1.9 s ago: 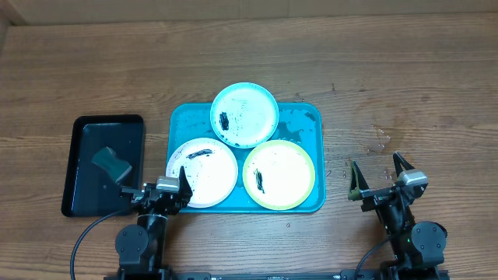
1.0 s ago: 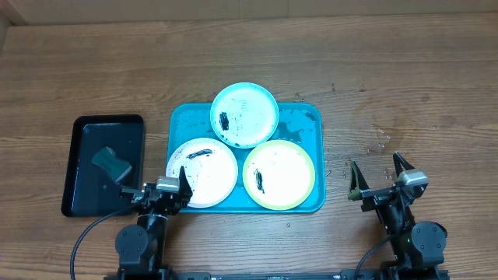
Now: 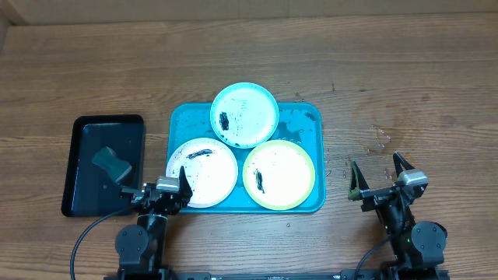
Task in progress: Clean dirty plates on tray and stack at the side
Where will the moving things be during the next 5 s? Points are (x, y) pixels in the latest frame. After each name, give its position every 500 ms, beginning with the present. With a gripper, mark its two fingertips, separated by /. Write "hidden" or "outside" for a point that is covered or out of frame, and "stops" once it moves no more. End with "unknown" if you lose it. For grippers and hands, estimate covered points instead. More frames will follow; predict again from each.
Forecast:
green sponge: (112, 164) (112, 164) (112, 164) (112, 164) (112, 164) (112, 164) (112, 164) (112, 164) (113, 165) (110, 166) (101, 154)
robot's left gripper: (138, 161)/(181, 168) (180, 157)/(219, 182) (123, 134)/(177, 149) (127, 102)/(173, 116) (94, 123)/(133, 110) (99, 155)/(130, 130) (100, 178)/(127, 151) (97, 177)/(120, 148) (110, 174)/(123, 158) (118, 173)/(118, 173) (94, 143)/(95, 142)
robot's right gripper: (353, 162)/(393, 154) (346, 164)/(386, 149) (365, 159)/(414, 141) (353, 117)/(399, 97) (333, 108)/(368, 109) (306, 97)/(339, 100) (287, 101)/(328, 110) (281, 93)/(322, 104) (279, 94)/(319, 105) (278, 94)/(318, 105) (267, 99)/(306, 108)

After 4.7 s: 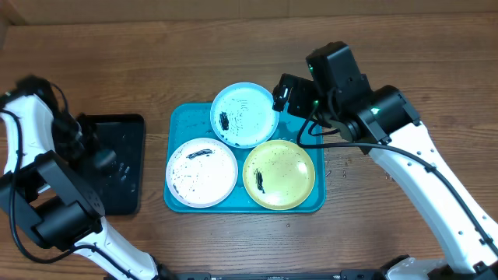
green sponge: (98, 152) (104, 156) (110, 160) (112, 161) (112, 162) (110, 162) (107, 163) (107, 164) (107, 165) (107, 166) (109, 162)
robot's left gripper: (102, 152)/(102, 152) (101, 149)/(102, 148) (102, 174)/(125, 148) (108, 173)/(124, 156) (109, 177)/(126, 158) (118, 172)/(119, 171) (103, 172)/(116, 158) (94, 174)/(120, 150) (100, 155)/(103, 152) (97, 178)/(123, 153) (117, 168)/(117, 168)
robot's right gripper: (275, 94)/(315, 105) (266, 98)/(305, 107) (266, 99)/(305, 108) (268, 102)/(307, 111) stops

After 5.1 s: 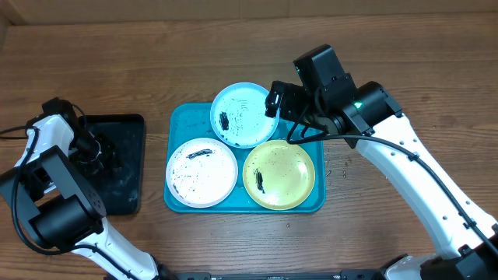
robot's left gripper: (116, 168)/(118, 167) (96, 165)/(120, 139) (101, 156)/(112, 144) (105, 150)/(107, 148) (104, 176)/(128, 150) (114, 167)/(124, 156) (98, 155)/(120, 131) (103, 152)/(116, 138) (115, 168)/(124, 157) (105, 170)/(128, 144) (115, 154)/(116, 153)

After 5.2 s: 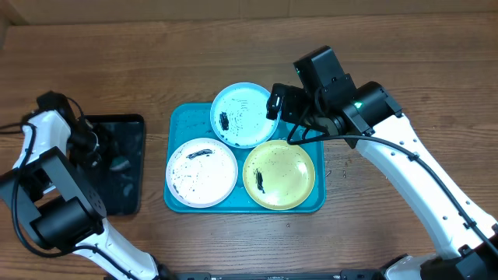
green sponge: (115, 159) (108, 142) (122, 153) (114, 138) (101, 128) (95, 132) (111, 124) (121, 128) (110, 121) (98, 115) (102, 123)
robot's left gripper: (117, 156)/(117, 155) (96, 125)/(97, 125) (126, 151)/(126, 150) (119, 139)/(119, 139) (103, 125)/(103, 124) (101, 132)/(101, 132) (114, 122)/(114, 122) (124, 126)/(124, 126) (103, 106)/(103, 106) (113, 127)/(113, 127) (120, 147)/(120, 147)

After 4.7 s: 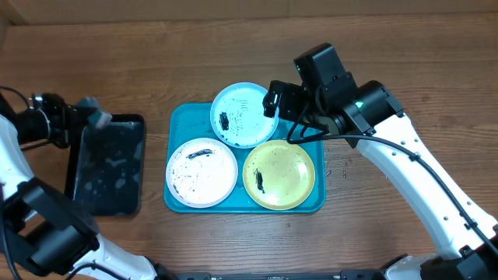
green sponge: (93, 113) (107, 130) (121, 147) (117, 150) (100, 131) (81, 91) (132, 91) (184, 92) (225, 92) (225, 90) (235, 98)
robot's left gripper: (97, 113)/(97, 112) (121, 151)/(121, 151) (100, 127)/(100, 127) (91, 125)/(91, 125) (121, 159)/(121, 159) (83, 92)/(83, 92) (153, 79)/(153, 79) (215, 79)/(215, 79) (227, 90)/(227, 90) (227, 89)/(227, 88) (239, 92)/(242, 92)
robot's right gripper: (266, 103)/(305, 112) (266, 105)/(306, 114) (266, 104)/(305, 112) (268, 107)/(307, 116) (276, 101)/(317, 110) (274, 92)/(314, 102) (272, 88)/(297, 90) (284, 97)/(304, 101) (276, 104)/(292, 106) (276, 113)/(287, 113) (279, 117)/(285, 117)

